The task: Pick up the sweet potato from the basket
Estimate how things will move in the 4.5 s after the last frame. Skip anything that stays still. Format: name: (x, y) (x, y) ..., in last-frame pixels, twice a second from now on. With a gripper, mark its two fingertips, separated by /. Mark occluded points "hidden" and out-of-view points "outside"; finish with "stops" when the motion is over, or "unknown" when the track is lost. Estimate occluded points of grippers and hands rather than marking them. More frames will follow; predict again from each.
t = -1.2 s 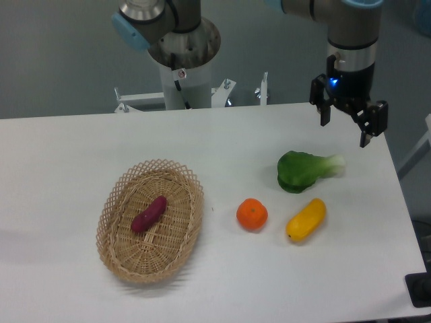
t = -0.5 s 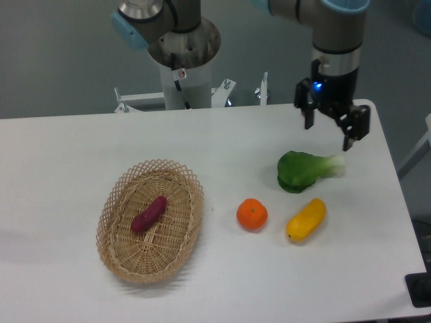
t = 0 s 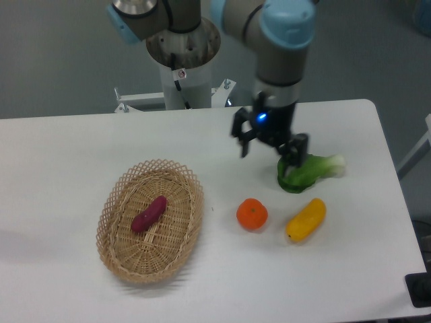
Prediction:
purple sweet potato: (149, 215) (149, 215) (149, 215) (149, 215) (150, 215) (152, 217) (163, 228) (222, 223) (271, 204) (314, 181)
gripper: (285, 173)/(247, 155) (209, 198)/(175, 179) (178, 218)/(149, 199) (169, 227)/(141, 208) (165, 229)/(138, 209) (155, 224)/(150, 220) (159, 231)/(156, 229) (216, 236)/(213, 234) (301, 195)/(297, 192) (321, 184)/(317, 182)

